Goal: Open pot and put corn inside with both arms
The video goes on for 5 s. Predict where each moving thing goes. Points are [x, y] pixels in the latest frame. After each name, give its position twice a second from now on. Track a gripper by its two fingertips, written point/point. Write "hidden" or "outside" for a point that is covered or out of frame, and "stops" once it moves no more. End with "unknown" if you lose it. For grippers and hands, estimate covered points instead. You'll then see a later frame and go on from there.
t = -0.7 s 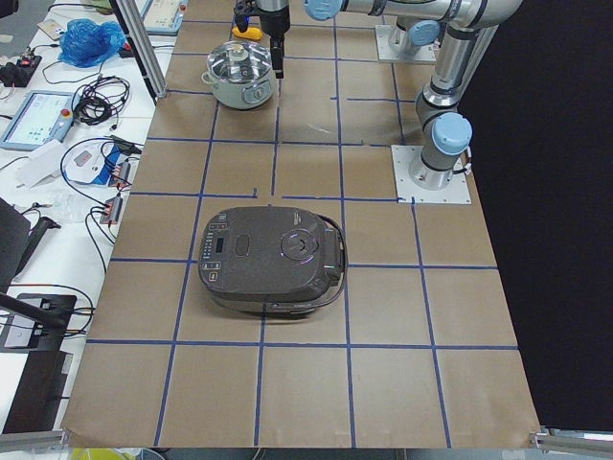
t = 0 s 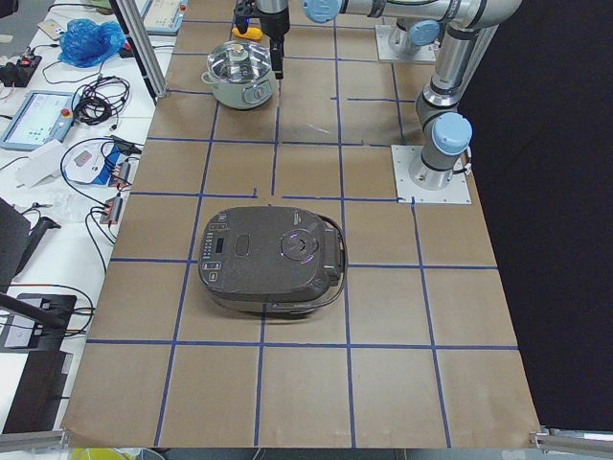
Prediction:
glass pot lid: [239, 60] [239, 60] [239, 60] [239, 60] [239, 60] [240, 58] [240, 55] [240, 52] [234, 81] [230, 108] [232, 133]
right gripper: [279, 80]/[278, 73] [264, 73]/[263, 66] [248, 66]/[248, 60] [235, 60]/[235, 54] [237, 58]/[237, 52] [239, 55]/[239, 49] [241, 52]/[241, 47] [242, 49]/[242, 45] [234, 78]/[234, 73] [228, 105]/[228, 100] [230, 130]/[230, 124]
left gripper: outside outside outside outside [245, 35]/[246, 29] [245, 33]/[246, 26] [244, 28]/[245, 22] [243, 24]/[244, 18] [239, 34]/[240, 28] [237, 44]/[237, 39] [237, 56]/[237, 50]

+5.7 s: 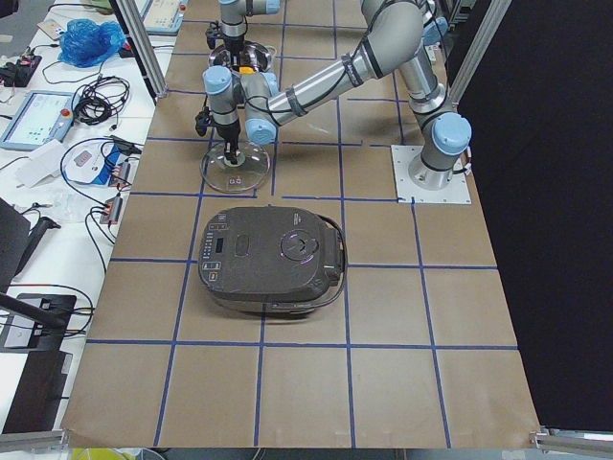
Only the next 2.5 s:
right gripper: [233, 163]/[233, 156] [247, 143]/[246, 136] [261, 123]/[260, 115] [266, 109]/[265, 101] [268, 98]/[267, 91] [269, 91]/[268, 84]

